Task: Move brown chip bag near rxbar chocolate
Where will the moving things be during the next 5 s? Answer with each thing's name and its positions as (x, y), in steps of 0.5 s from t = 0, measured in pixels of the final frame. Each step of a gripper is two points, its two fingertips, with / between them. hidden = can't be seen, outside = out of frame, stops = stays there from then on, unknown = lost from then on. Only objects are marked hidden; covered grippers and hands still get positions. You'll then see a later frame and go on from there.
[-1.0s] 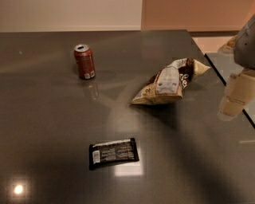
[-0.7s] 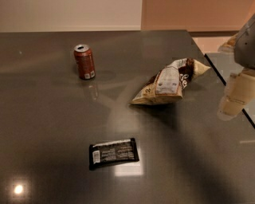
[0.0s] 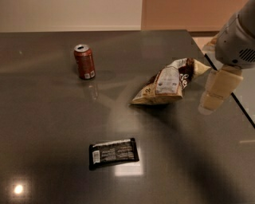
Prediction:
brown chip bag: (169, 83) (169, 83) (169, 83) (169, 83) (169, 83) (169, 83) (169, 84) (165, 86) (160, 89) (150, 100) (143, 113)
robot gripper: (205, 111)/(204, 49) (182, 109)/(192, 53) (169, 110)/(185, 59) (159, 113)/(178, 65) (157, 114)/(175, 69) (159, 109)/(173, 74) (160, 104)/(172, 78) (162, 97)/(168, 84) (162, 94)/(165, 87) (158, 103)/(161, 96) (156, 114)/(159, 107)

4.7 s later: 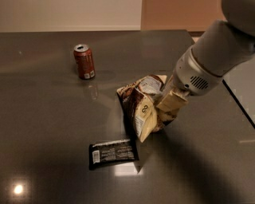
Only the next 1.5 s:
brown chip bag: (147, 105) (142, 117) (138, 125) (137, 130)
robot gripper: (157, 107)/(160, 100) (156, 118)/(159, 110) (154, 126)/(158, 118) (154, 139)/(156, 116)

